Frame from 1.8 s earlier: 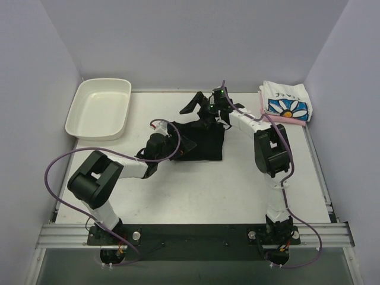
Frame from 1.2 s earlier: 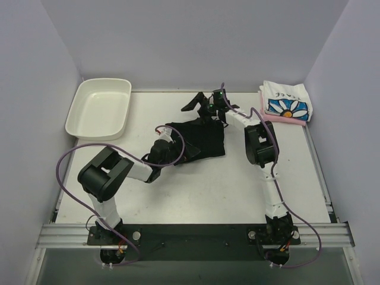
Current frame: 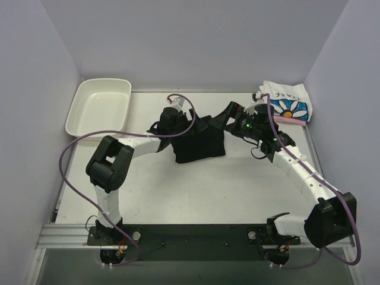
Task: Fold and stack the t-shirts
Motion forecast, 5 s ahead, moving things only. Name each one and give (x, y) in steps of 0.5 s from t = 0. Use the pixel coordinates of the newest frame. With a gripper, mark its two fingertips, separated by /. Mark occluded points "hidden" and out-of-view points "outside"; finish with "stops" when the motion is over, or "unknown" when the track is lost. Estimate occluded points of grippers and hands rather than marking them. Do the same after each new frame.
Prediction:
black t-shirt: (198, 140) (198, 140) (198, 140) (198, 140) (198, 140) (198, 140) (198, 140) (198, 140) (198, 140) (198, 140) (187, 142)
white t-shirt with daisy print: (286, 102) (286, 102) (286, 102) (286, 102) (286, 102) (286, 102) (286, 102) (286, 102) (283, 104) (269, 114) (244, 131)
pink t-shirt: (283, 107) (283, 107) (283, 107) (283, 107) (283, 107) (283, 107) (283, 107) (283, 107) (280, 109) (266, 120) (242, 137)
left gripper: (207, 126)/(194, 113) (203, 123)/(188, 107) (198, 123)/(182, 107) (194, 122)/(177, 107) (193, 136)/(177, 135) (192, 156)/(178, 163) (190, 161)/(176, 167) (191, 162)/(177, 168) (192, 164)/(178, 169) (189, 168)/(175, 175) (180, 173)/(167, 181)
right gripper: (210, 122)/(226, 129) (201, 133)/(218, 140) (204, 135)/(220, 142) (206, 137)/(222, 144) (240, 98)/(254, 105) (254, 89)/(277, 89) (254, 88)/(290, 82) (262, 91)/(290, 96) (264, 92)/(277, 113) (247, 105)/(262, 125) (220, 125)/(235, 143)

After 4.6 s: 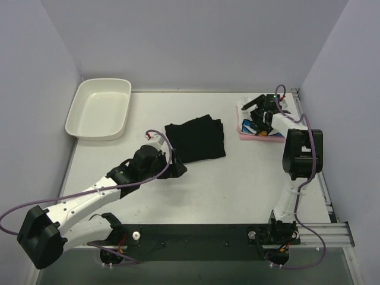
black t-shirt: (198, 140) (183, 144) (174, 148) (170, 151) (170, 151) (170, 151) (170, 151) (169, 152) (167, 159) (166, 164) (165, 168)
white t-shirt with daisy print: (264, 118) (235, 137) (232, 147) (231, 153) stops
pink t-shirt: (262, 123) (234, 143) (232, 155) (231, 162) stops
left gripper: (187, 170)/(173, 176) (177, 175)/(164, 183) (172, 175)/(158, 184) (161, 171)/(149, 172) (148, 164)/(139, 152) (144, 159)/(132, 143) (145, 153)/(131, 139) (141, 157)/(138, 153) (141, 169)/(139, 167) (141, 176)/(139, 174) (139, 180)/(138, 178)
right gripper: (242, 109)/(257, 128) (211, 131)/(226, 149) (211, 143)/(226, 160) (205, 147)/(220, 160) (198, 146)/(215, 155) (204, 152)/(220, 160) (205, 155)/(222, 163) (205, 157)/(222, 165) (194, 161)/(207, 164) (187, 160)/(198, 162) (183, 157)/(193, 159)

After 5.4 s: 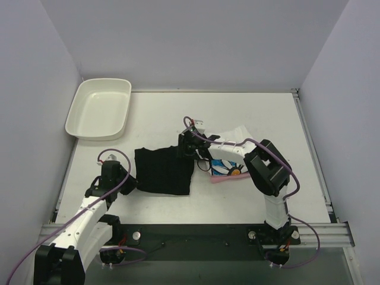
black t-shirt: (164, 170) (164, 169) (173, 157) (197, 136) (225, 126) (234, 141) (235, 151) stops
left gripper: (138, 183)/(137, 181) (139, 180)/(137, 178) (146, 168)/(145, 166) (171, 151)/(169, 149) (204, 141)/(202, 138) (217, 154)/(215, 152) (219, 167)/(217, 165) (221, 174)/(218, 169) (225, 158)/(218, 143) (231, 136)/(220, 114) (241, 142)/(229, 120)
right gripper: (179, 155)/(189, 157) (182, 153)/(185, 154) (189, 138)/(192, 139) (209, 116)/(211, 117) (231, 106)/(233, 107) (240, 122)/(242, 123) (246, 129)/(248, 130) (244, 127)/(251, 131) (238, 122)/(252, 131) (242, 128)/(255, 138) (242, 148)/(254, 160)

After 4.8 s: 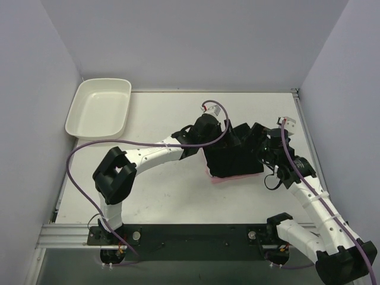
left gripper: (240, 142)/(228, 121) (243, 142)/(230, 119) (239, 147)/(226, 125) (236, 147)/(224, 125) (234, 143)/(223, 121) (221, 131)/(210, 110) (211, 113)/(198, 92) (226, 139)/(212, 118) (236, 157)/(221, 138) (239, 161)/(223, 142) (237, 165)/(221, 146)
right gripper: (245, 142)/(256, 154) (239, 158)/(251, 169) (237, 158)/(250, 169) (233, 160)/(246, 170) (232, 160)/(245, 170) (230, 159)/(245, 170) (230, 159)/(245, 170) (233, 147)/(247, 158) (229, 126)/(246, 139) (225, 117)/(244, 131) (227, 116)/(246, 132)

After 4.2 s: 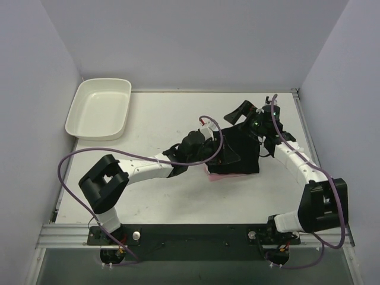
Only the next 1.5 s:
left gripper: (240, 159)/(224, 140) (238, 163)/(222, 144) (236, 167)/(220, 148) (233, 170)/(217, 152)

